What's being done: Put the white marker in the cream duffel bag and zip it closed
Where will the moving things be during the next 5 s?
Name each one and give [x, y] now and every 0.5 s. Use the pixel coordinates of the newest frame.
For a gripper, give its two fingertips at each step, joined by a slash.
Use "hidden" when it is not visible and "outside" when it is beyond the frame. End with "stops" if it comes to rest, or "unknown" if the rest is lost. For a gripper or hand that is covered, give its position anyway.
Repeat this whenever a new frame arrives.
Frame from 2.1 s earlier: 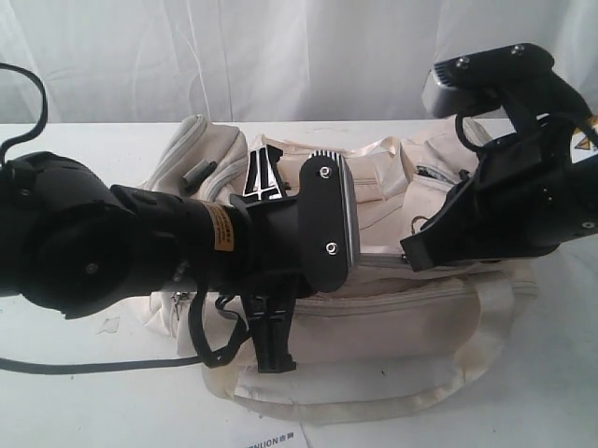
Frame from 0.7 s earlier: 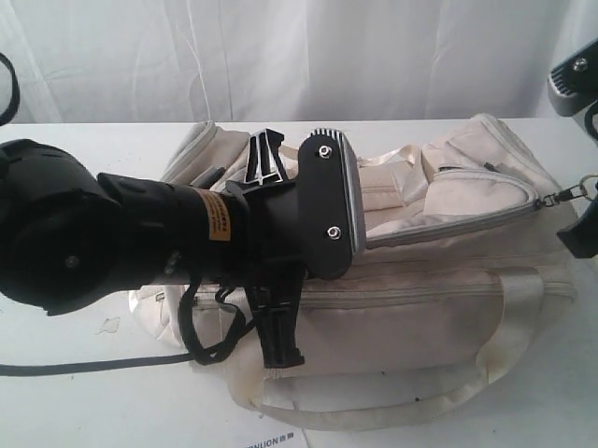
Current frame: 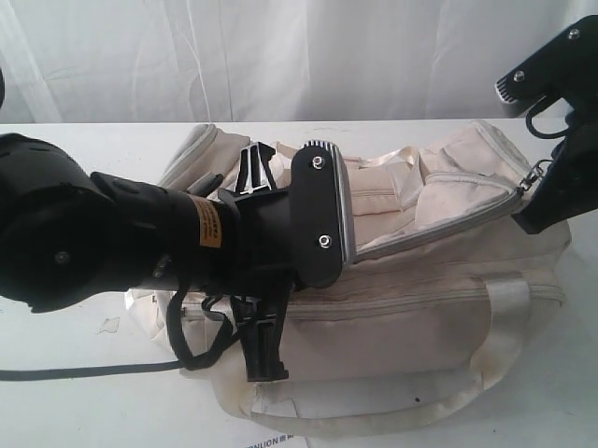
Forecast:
robot's left gripper: [310, 152]/[314, 163] [310, 151]/[314, 163] [312, 93]/[347, 146] [376, 111]/[406, 172] [377, 147]/[401, 188] [362, 154]/[393, 211] [396, 86]/[431, 140] [415, 103]/[447, 145] [436, 134]/[442, 141] [450, 151]/[456, 158] [450, 152]/[456, 160]
robot's right gripper: [559, 173]/[561, 171] [553, 176]/[555, 175] [550, 177]/[551, 176] [548, 178]/[549, 176] [540, 176]/[541, 175] [534, 179]/[535, 178] [532, 179]/[534, 178] [532, 177]/[533, 176] [534, 170]/[536, 169] [543, 165]/[544, 164] [510, 134]/[512, 133]

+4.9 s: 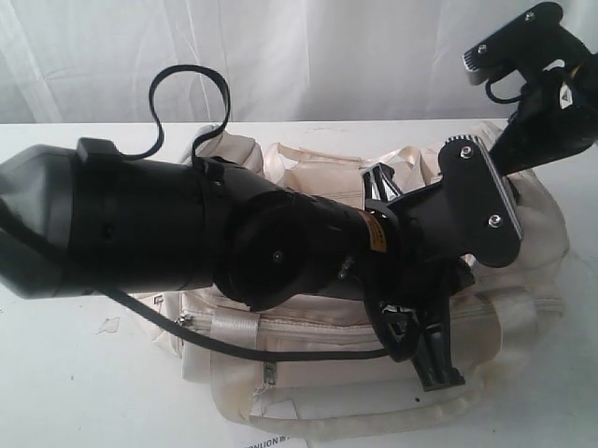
robot's left gripper: [450, 152]/[455, 160] [450, 152]/[456, 160] [451, 164]/[457, 172] [439, 163]/[467, 203] [414, 134]/[447, 170] [403, 69]/[442, 103] [381, 6]/[427, 31] outside/[391, 3] outside/[275, 10] [159, 57]/[199, 69] [163, 88]/[202, 101]
robot's right gripper: [517, 142]/[519, 141] [488, 110]/[490, 109] [475, 118]/[477, 117] [451, 141]/[477, 123] [482, 98]/[515, 77] [545, 53]/[562, 45] outside outside outside stops

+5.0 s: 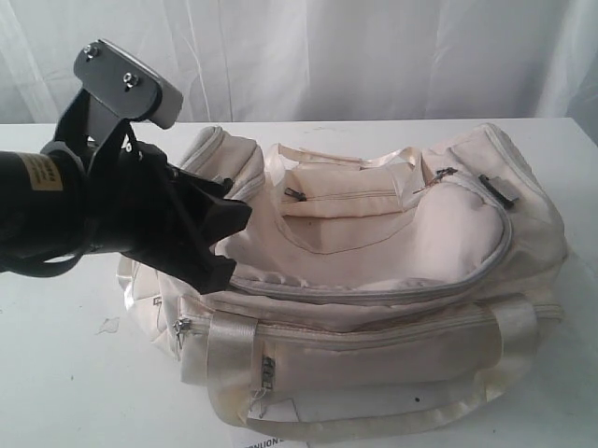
robot's left gripper: [163, 88]/[202, 101] [164, 91]/[202, 104] [164, 91]/[202, 105] [164, 92]/[202, 105] [164, 92]/[202, 105] [164, 92]/[202, 105] [164, 91]/[202, 105] [164, 91]/[202, 105] [157, 83]/[196, 97] [17, 26]/[61, 47] outside

